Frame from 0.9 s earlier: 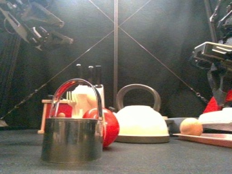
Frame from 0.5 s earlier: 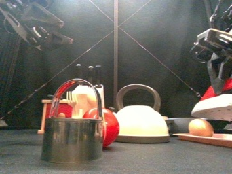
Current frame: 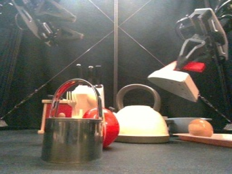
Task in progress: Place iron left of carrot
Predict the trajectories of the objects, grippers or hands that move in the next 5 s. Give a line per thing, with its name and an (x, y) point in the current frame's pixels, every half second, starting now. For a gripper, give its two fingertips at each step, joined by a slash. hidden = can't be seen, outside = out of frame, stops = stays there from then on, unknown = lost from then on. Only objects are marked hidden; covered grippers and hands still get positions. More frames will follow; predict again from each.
white toy iron with red handle: (178, 81) (151, 74) (135, 68) (138, 66) (138, 66) (140, 68) (139, 70) (139, 70) (122, 55) (72, 35) (44, 83)
cream kettle with gray handle: (140, 118) (135, 118) (131, 118) stops
left gripper: (75, 19)/(83, 36) (103, 22)/(105, 37) (126, 27)/(124, 40) (135, 44)/(129, 52) (138, 52)/(130, 56) (138, 57)/(133, 57) (137, 59)/(133, 59) (137, 58)/(133, 59) (119, 43)/(115, 44) (67, 21)/(63, 25) (39, 66)/(36, 69)
right gripper: (177, 69)/(182, 67) (152, 67)/(157, 65) (137, 64)/(142, 63) (142, 59)/(146, 59) (143, 60)/(147, 59) (144, 59)/(148, 60) (144, 56)/(151, 61) (146, 56)/(151, 62) (150, 54)/(152, 62) (153, 54)/(154, 63) (153, 57)/(154, 65)

